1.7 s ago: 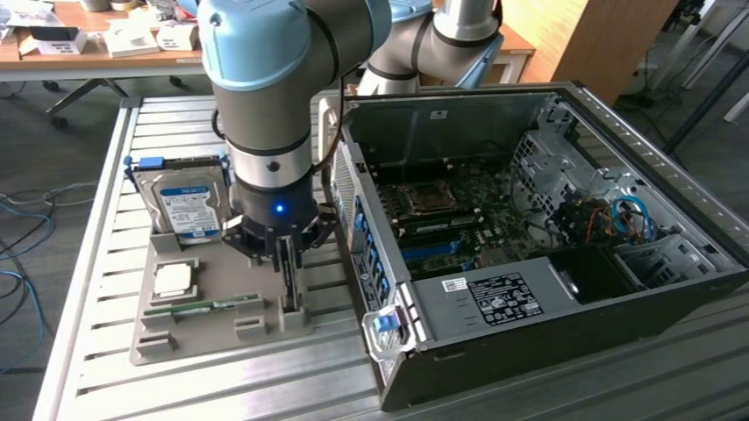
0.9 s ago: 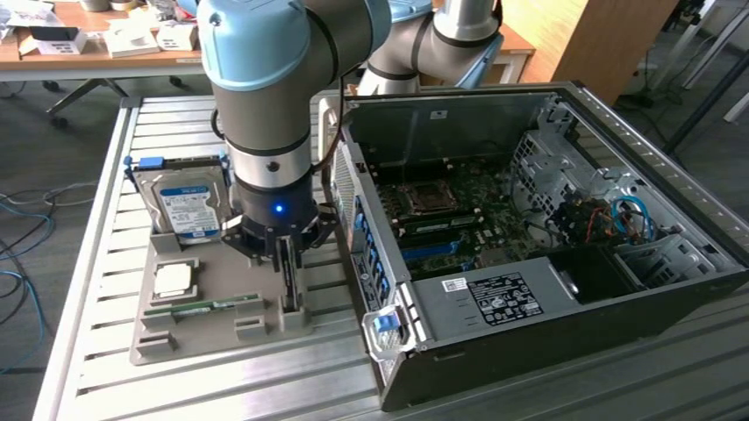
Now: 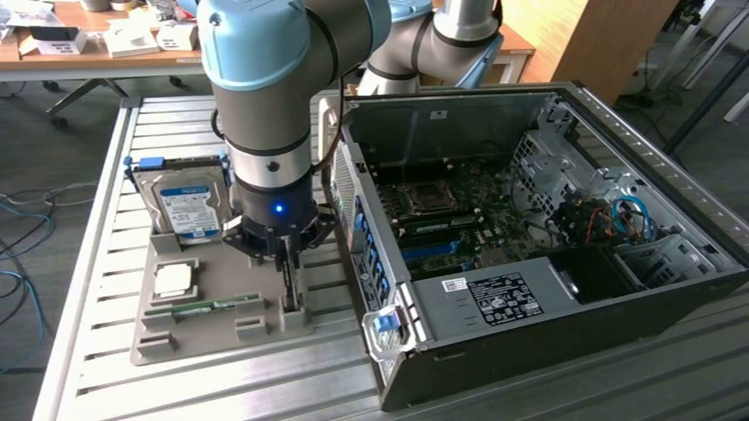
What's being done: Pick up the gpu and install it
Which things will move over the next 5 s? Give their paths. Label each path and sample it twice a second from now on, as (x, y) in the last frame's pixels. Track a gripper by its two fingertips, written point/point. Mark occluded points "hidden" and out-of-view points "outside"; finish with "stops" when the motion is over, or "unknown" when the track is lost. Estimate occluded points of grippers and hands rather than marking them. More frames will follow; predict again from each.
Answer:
black graphics card: (289, 268) (289, 267) (289, 264) (288, 258) (287, 251) (287, 244) (286, 233) (285, 222) (285, 210) (284, 198) (283, 185)
gripper: (296, 264)/(283, 266) (296, 264)/(283, 267) (295, 260)/(283, 262) (295, 254)/(282, 256) (294, 245)/(281, 248) (294, 237)/(280, 239) (293, 228)/(279, 230) (293, 217)/(278, 219) (292, 206)/(277, 208) (291, 194)/(276, 196) (291, 183)/(275, 185)

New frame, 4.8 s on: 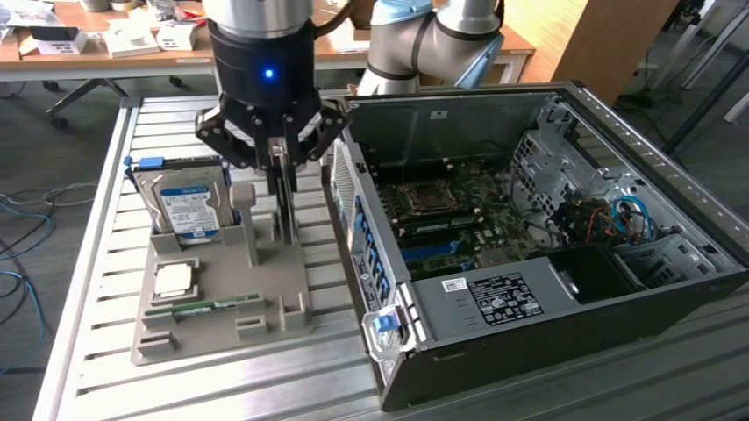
black graphics card: (283, 191) (283, 177) (283, 167) (282, 160) (282, 154) (282, 152) (284, 151) (294, 150) (307, 148) (327, 147) (347, 145)
gripper: (291, 187)/(275, 189) (290, 176)/(274, 178) (290, 166)/(273, 168) (290, 159)/(273, 161) (290, 153)/(272, 155) (289, 150)/(272, 152) (291, 150)/(274, 151) (299, 149)/(282, 151) (313, 148)/(296, 149) (330, 146)/(314, 147) (348, 144)/(332, 146)

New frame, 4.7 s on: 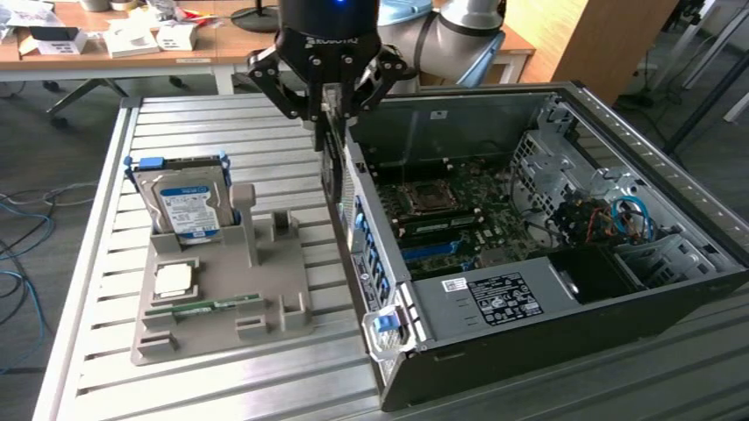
black graphics card: (335, 146) (355, 145) (375, 143) (394, 141) (413, 140) (431, 139) (449, 137) (467, 136) (480, 134) (492, 132) (502, 131)
gripper: (337, 145)/(321, 147) (355, 143)/(339, 145) (374, 141)/(358, 143) (394, 139)/(379, 141) (413, 137)/(399, 138) (433, 135)/(419, 136) (452, 133)/(438, 134) (470, 131)/(457, 133) (488, 129)/(475, 131) (504, 128)/(491, 129) (506, 128)/(494, 129)

